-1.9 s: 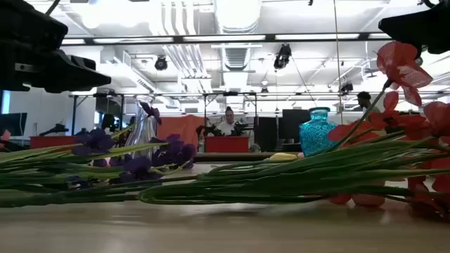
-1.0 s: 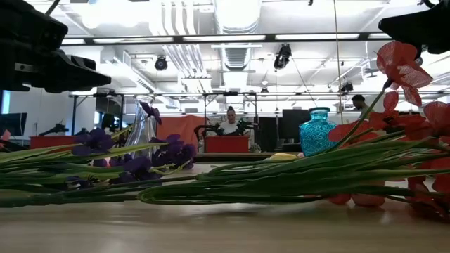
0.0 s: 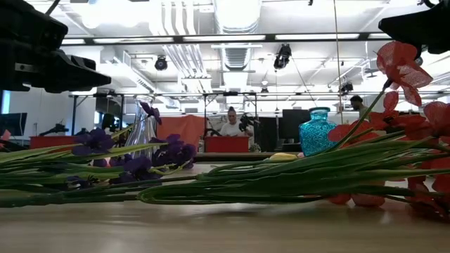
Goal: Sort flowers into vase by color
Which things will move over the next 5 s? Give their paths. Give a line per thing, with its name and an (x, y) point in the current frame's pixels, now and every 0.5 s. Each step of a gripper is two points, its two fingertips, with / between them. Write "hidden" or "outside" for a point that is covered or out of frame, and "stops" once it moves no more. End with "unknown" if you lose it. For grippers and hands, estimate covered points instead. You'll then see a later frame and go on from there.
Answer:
robot's left gripper: (108, 84)/(108, 84) (108, 84)/(108, 84) (110, 68)/(110, 68) (102, 21)/(102, 21) outside outside (140, 0)/(140, 0) (153, 17)/(153, 17) (159, 16)/(159, 16) (156, 19)/(156, 19) (155, 19)/(155, 19)
robot's right gripper: (379, 29)/(379, 29) (379, 29)/(379, 30) (379, 28)/(379, 28) (381, 14)/(381, 14) (406, 70)/(406, 70) (401, 66)/(401, 66) (401, 68)/(401, 68) (394, 56)/(398, 63) (404, 78)/(422, 89) (440, 139)/outside outside

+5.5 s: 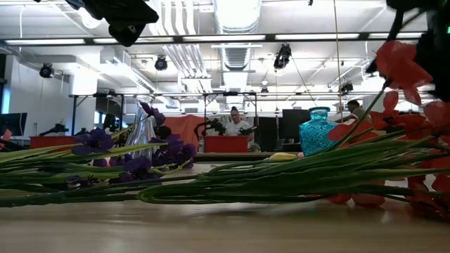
red flower bunch: hidden hidden (347, 60) (301, 41) (330, 23) (351, 29) (352, 32) (354, 30) (358, 27) (361, 25) (358, 30)
robot's left gripper: (155, 19)/(155, 19) (192, 14)/(191, 12) (188, 30)/(186, 25) outside outside outside outside outside outside outside outside
robot's right gripper: outside (406, 59)/(406, 59) (321, 56)/(321, 55) (277, 16)/(277, 16) (322, 15)/(322, 15) (337, 28)/(337, 27) (335, 38)/(335, 38) (326, 32)/(326, 32) (334, 28)/(334, 28) (349, 30)/(349, 30) (348, 39)/(348, 39)

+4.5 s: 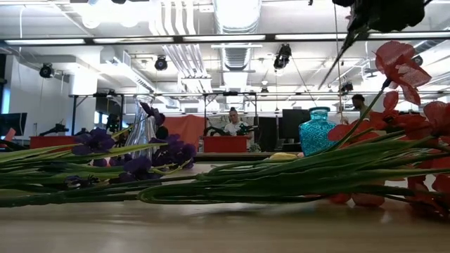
red flower bunch: (361, 25) (358, 30) (353, 36) (346, 44) (342, 63) (339, 67) stops
robot's left gripper: outside outside outside outside outside outside outside (125, 21)/(122, 15) (80, 85)/(73, 86) (100, 106)/(87, 111) (107, 126)/(95, 131)
robot's right gripper: (349, 30)/(349, 30) (348, 39)/(348, 39) (343, 43)/(343, 43) (338, 46)/(336, 46) (340, 44)/(331, 41) (326, 17)/(319, 12) outside outside outside outside outside

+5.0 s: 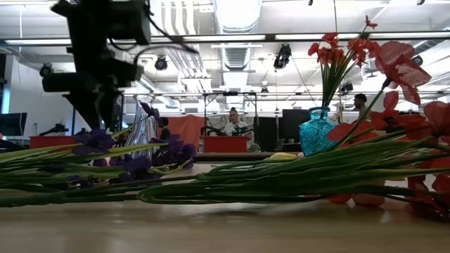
pink tulip: (81, 167) (82, 167) (84, 167) (101, 154) (79, 167) (79, 167) (79, 167) (79, 167) (87, 166) (98, 165) (107, 163)
clear glass vase: (143, 136) (143, 136) (143, 136) (159, 137) (170, 138) stops
robot's left gripper: (107, 126)/(95, 131) (88, 153)/(72, 157) (93, 162)/(84, 165) (87, 167)/(86, 167) (93, 130)/(93, 130) (139, 34)/(139, 34) (117, 76)/(117, 76) (95, 129)/(84, 130) (85, 155)/(74, 156) (85, 168)/(76, 169) (80, 167)/(80, 167)

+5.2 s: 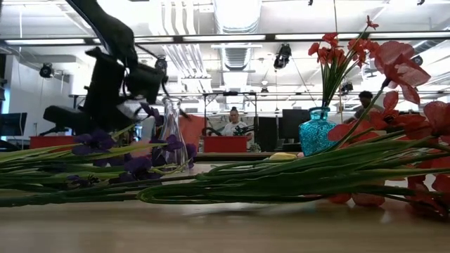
pink tulip: (108, 158) (123, 100) (152, 18) (175, 4) (184, 10) (181, 23) (178, 46) (177, 81) stops
robot's left gripper: (83, 155)/(83, 155) (104, 112)/(104, 112) (154, 21)/(154, 21) outside (186, 1)/(186, 1) (181, 18)/(181, 18) (180, 32)/(179, 27) (147, 65)/(146, 51) (57, 73)/(50, 46) outside outside

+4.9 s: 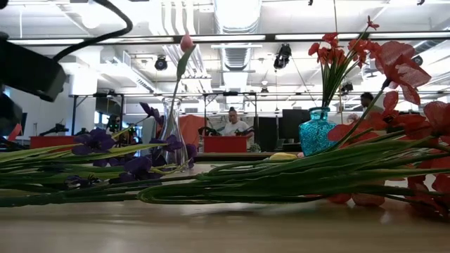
purple flower bunch: (86, 162) (76, 134) (120, 60) (213, 4) (269, 7) (278, 7) (285, 7) (304, 6) (313, 8) (311, 13) (308, 18)
robot's right gripper: outside outside outside outside outside outside outside outside (305, 12)/(305, 12) (305, 27)/(305, 27) (301, 39)/(301, 39)

